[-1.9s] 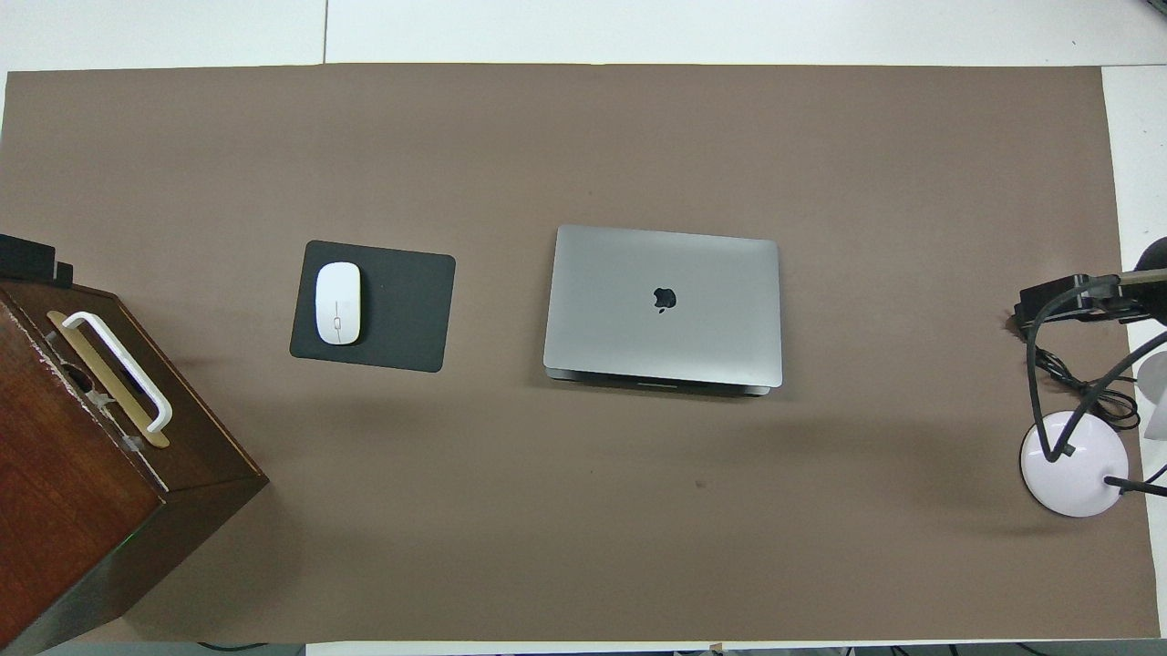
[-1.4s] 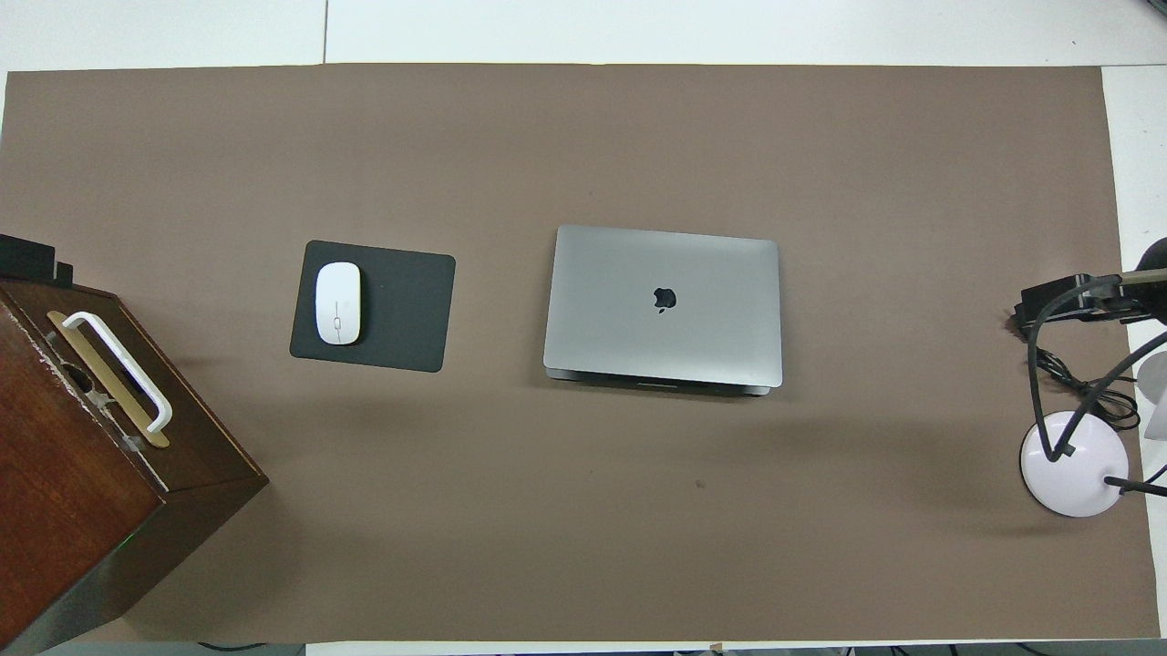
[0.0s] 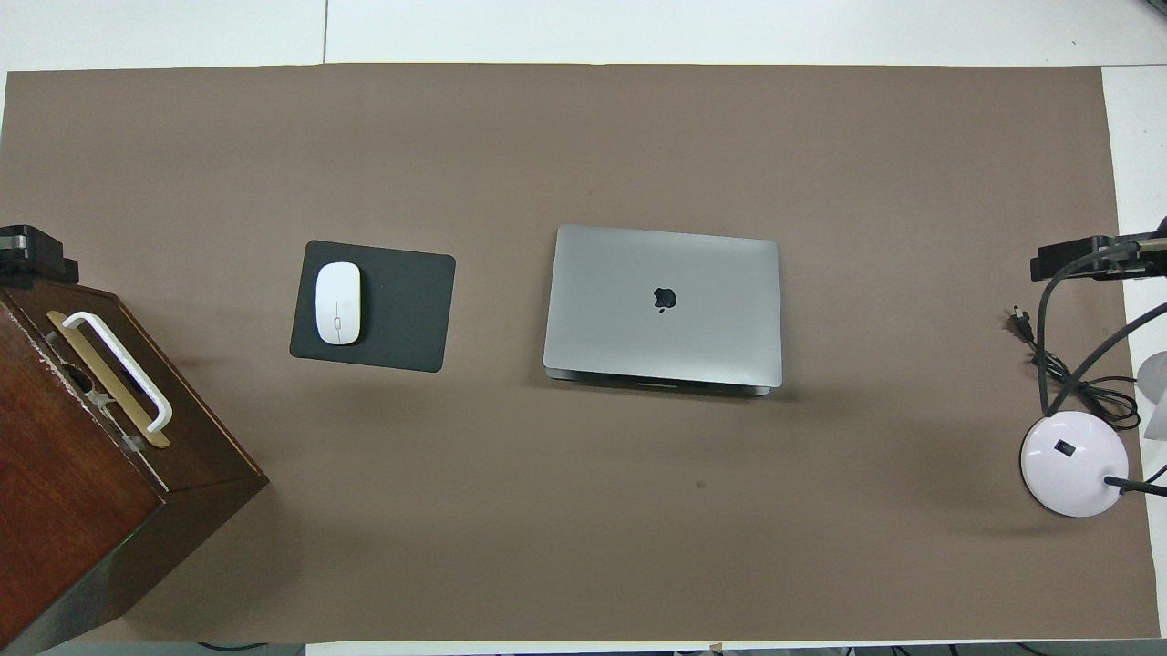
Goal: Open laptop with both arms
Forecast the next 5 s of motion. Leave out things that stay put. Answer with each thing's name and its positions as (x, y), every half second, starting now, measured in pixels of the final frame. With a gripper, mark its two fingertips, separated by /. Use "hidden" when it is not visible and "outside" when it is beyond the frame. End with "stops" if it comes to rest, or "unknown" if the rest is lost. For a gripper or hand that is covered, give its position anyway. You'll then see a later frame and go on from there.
robot's left gripper: (67, 270)/(17, 277) (52, 240)/(51, 240) (124, 214)/(124, 214) (260, 221)/(259, 221) (369, 283)/(368, 283) (434, 327)/(434, 326) (465, 345)/(465, 345) (500, 359)/(499, 359) (512, 353)/(512, 353) (512, 352)/(512, 352) (520, 375)/(520, 375)
robot's right gripper: (1135, 267)/(1040, 269) (1091, 230)/(1010, 228) (908, 256)/(851, 240) (785, 299)/(744, 266) (730, 347)/(696, 308) (707, 359)/(672, 319) (704, 358)/(669, 318) (684, 369)/(648, 331) (660, 386)/(623, 350) stops

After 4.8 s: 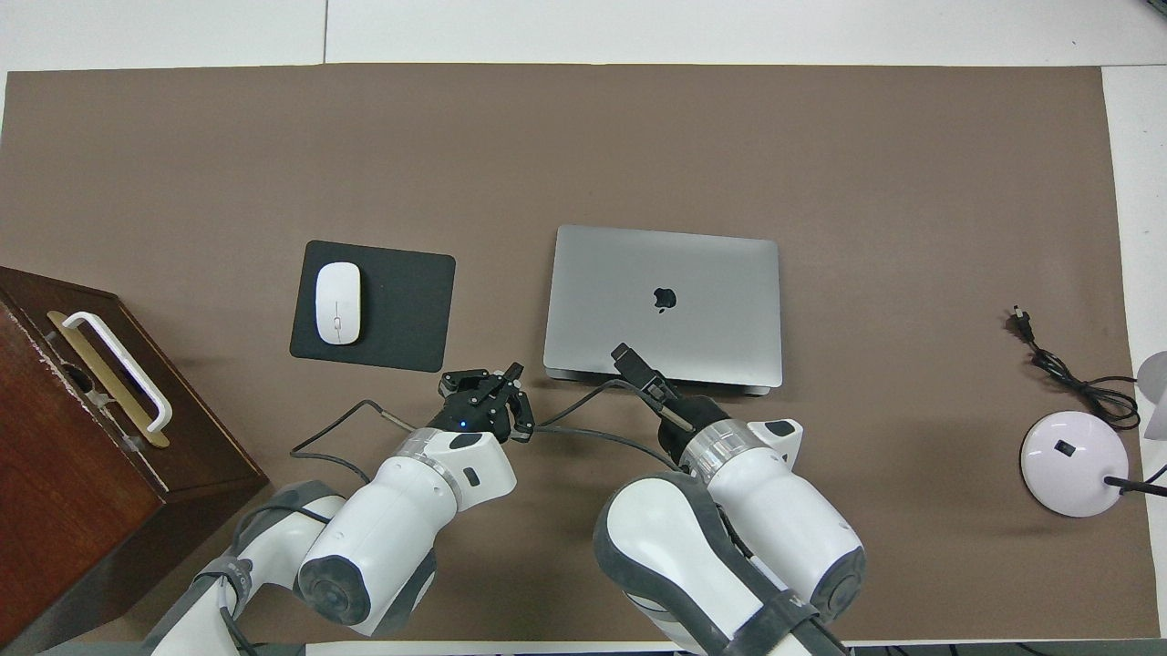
robot's left gripper: (518, 366)/(517, 365) (528, 386)/(528, 385) (546, 393)/(546, 393) (559, 376)/(558, 376) (561, 372)/(560, 371) (566, 364)/(565, 364) stops

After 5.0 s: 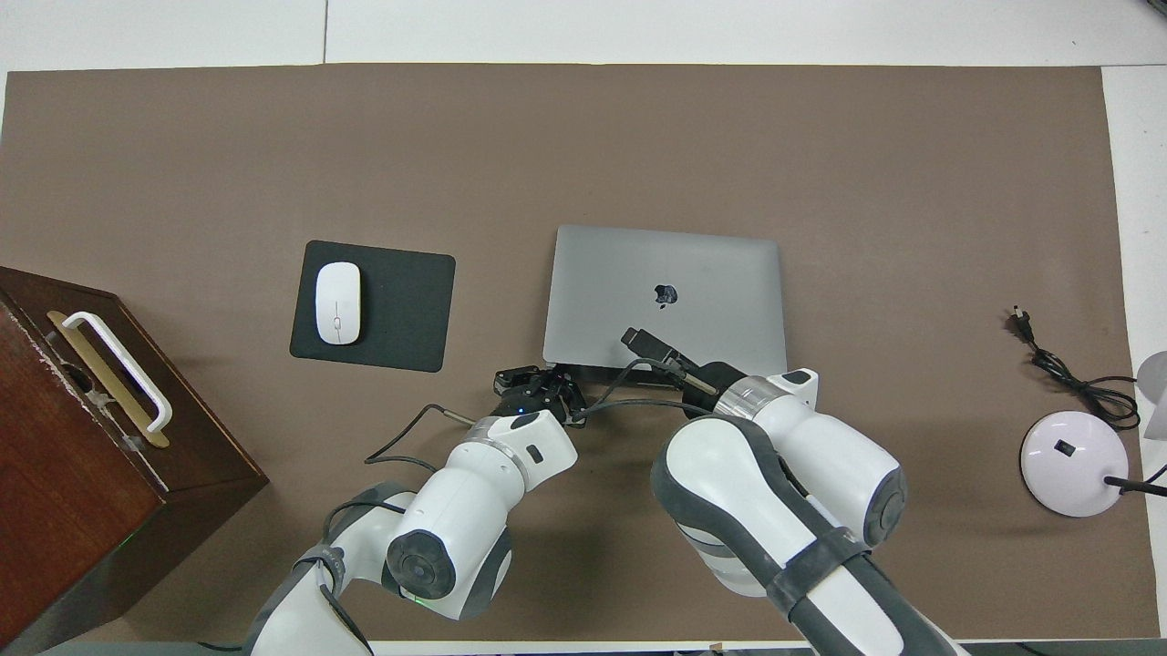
robot's right gripper: (667, 367)/(627, 336) (642, 364)/(603, 331) (633, 349)/(595, 314) (627, 308)/(590, 271) (615, 259)/(579, 218) (617, 226)/(580, 183) (624, 184)/(587, 137) (650, 150)/(611, 99) (652, 150)/(608, 102) (789, 100)/(730, 63) (972, 153)/(891, 159)

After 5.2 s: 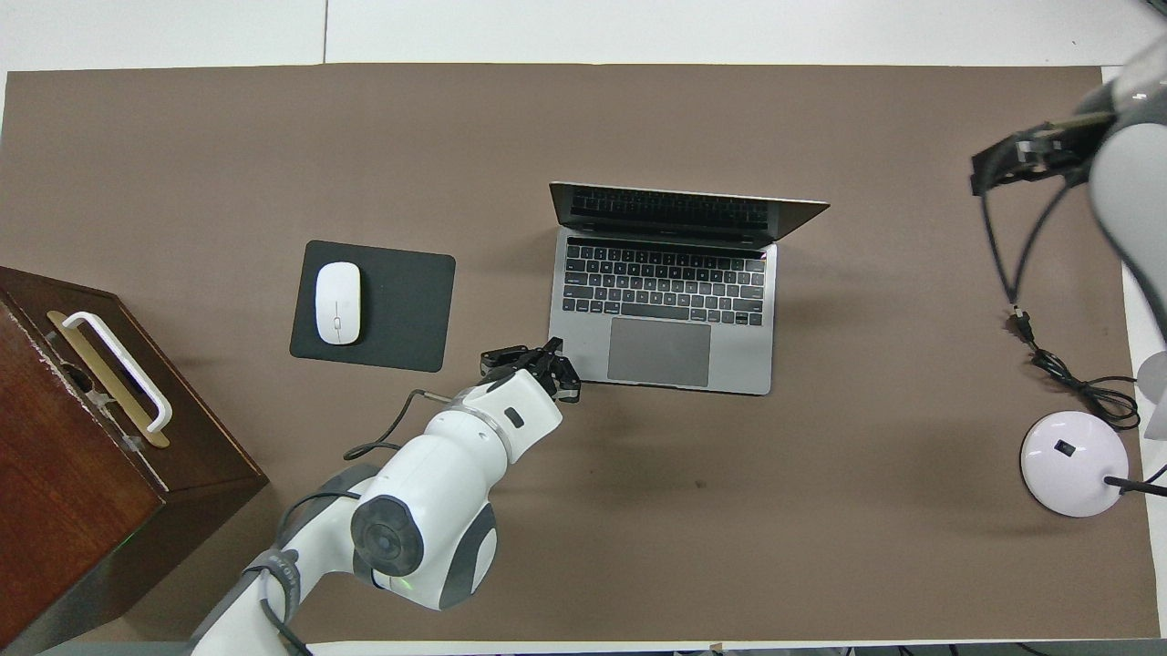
robot's left gripper: (559, 341)/(558, 340) (511, 347)/(510, 346) (379, 333)/(378, 333) (253, 315)/(220, 315) (126, 296)/(35, 308) (53, 261)/outside (30, 267)/outside (70, 305)/outside (88, 328)/outside (83, 327)/outside (80, 324)/outside
robot's right gripper: (1069, 176)/(980, 183) outside/(1144, 282) outside/(1100, 309) outside/(1098, 305) outside/(1088, 308) outside/(1089, 313) outside/(1086, 308) outside/(1084, 290) outside/(1075, 291) outside/(1067, 292) (1165, 285)/(1065, 291)

